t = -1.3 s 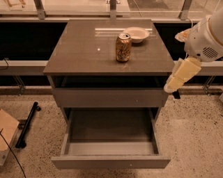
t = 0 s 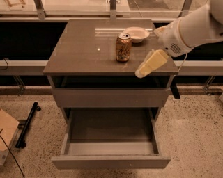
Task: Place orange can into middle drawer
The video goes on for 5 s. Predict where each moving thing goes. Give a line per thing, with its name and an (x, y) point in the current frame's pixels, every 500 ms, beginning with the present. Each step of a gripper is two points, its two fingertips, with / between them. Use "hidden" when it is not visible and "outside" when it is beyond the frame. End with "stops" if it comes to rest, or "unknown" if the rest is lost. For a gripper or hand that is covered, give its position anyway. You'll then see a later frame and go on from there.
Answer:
orange can: (123, 48) (123, 48) (123, 48) (123, 48) (123, 48) (123, 48) (122, 48) (120, 48) (121, 47) (124, 47) (128, 50)
robot gripper: (138, 75)/(140, 67) (131, 71)/(134, 63) (124, 66)/(127, 58) (119, 62)/(122, 54) (116, 58)/(119, 49) (114, 56)/(117, 47) (111, 55)/(116, 44) (109, 52)/(114, 40) (112, 47)/(116, 37) (115, 45)/(119, 35) (119, 49)/(123, 36)

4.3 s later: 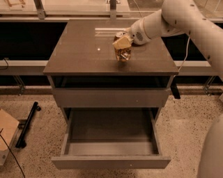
orange can: (122, 47) (126, 48) (127, 59) (126, 73) (123, 88) (122, 93) (120, 98) (121, 105) (123, 111) (124, 117) (125, 122)
robot gripper: (114, 45)/(117, 36) (118, 47)/(122, 35) (118, 59)/(123, 45) (117, 74)/(122, 59) (114, 90)/(120, 74) (113, 96)/(119, 79) (112, 101)/(117, 85) (113, 107)/(118, 92) (115, 114)/(120, 99) (117, 119)/(122, 105) (118, 124)/(124, 112)

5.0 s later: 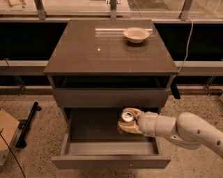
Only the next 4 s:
orange can: (125, 122) (124, 125) (123, 127) (122, 129) (119, 129) (119, 130) (118, 132) (118, 133) (118, 134)
robot gripper: (118, 124)/(124, 112) (118, 127)/(123, 114) (117, 129)/(122, 117) (115, 131)/(121, 119) (113, 131)/(118, 119) (112, 132)/(118, 121) (111, 133)/(117, 122) (111, 134)/(117, 123) (111, 135)/(117, 124)

